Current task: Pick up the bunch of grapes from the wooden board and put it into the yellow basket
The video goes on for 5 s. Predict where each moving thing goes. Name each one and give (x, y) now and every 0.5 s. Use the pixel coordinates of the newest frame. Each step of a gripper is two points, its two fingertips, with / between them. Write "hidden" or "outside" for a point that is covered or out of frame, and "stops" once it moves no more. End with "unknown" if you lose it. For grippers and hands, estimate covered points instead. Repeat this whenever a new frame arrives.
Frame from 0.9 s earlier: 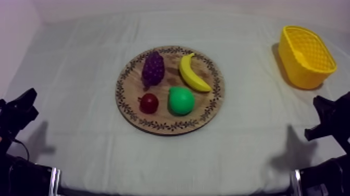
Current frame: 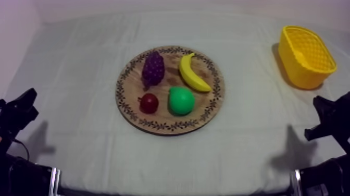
robot's right gripper: (319, 102)/(319, 102) (320, 98)/(320, 97) (320, 66)/(320, 66) (289, 21)/(290, 20) outside outside (158, 14)/(158, 14) (155, 34)/(160, 32) (139, 42)/(175, 31) (139, 56)/(174, 45) (137, 72)/(167, 61)

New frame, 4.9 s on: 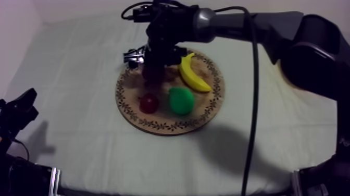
purple bunch of grapes: (153, 70) (154, 70) (174, 45) (227, 9) (280, 3) (315, 16) (317, 41) (304, 57) (300, 61) stops
robot's right gripper: (138, 70)/(169, 58) (142, 73)/(165, 63) (159, 51)/(181, 42) (209, 4)/outside outside (308, 6)/(328, 5) (308, 36)/(328, 36) (296, 45)/(322, 45) (306, 33)/(332, 34) (321, 27)/(342, 27) (323, 56)/(340, 53)

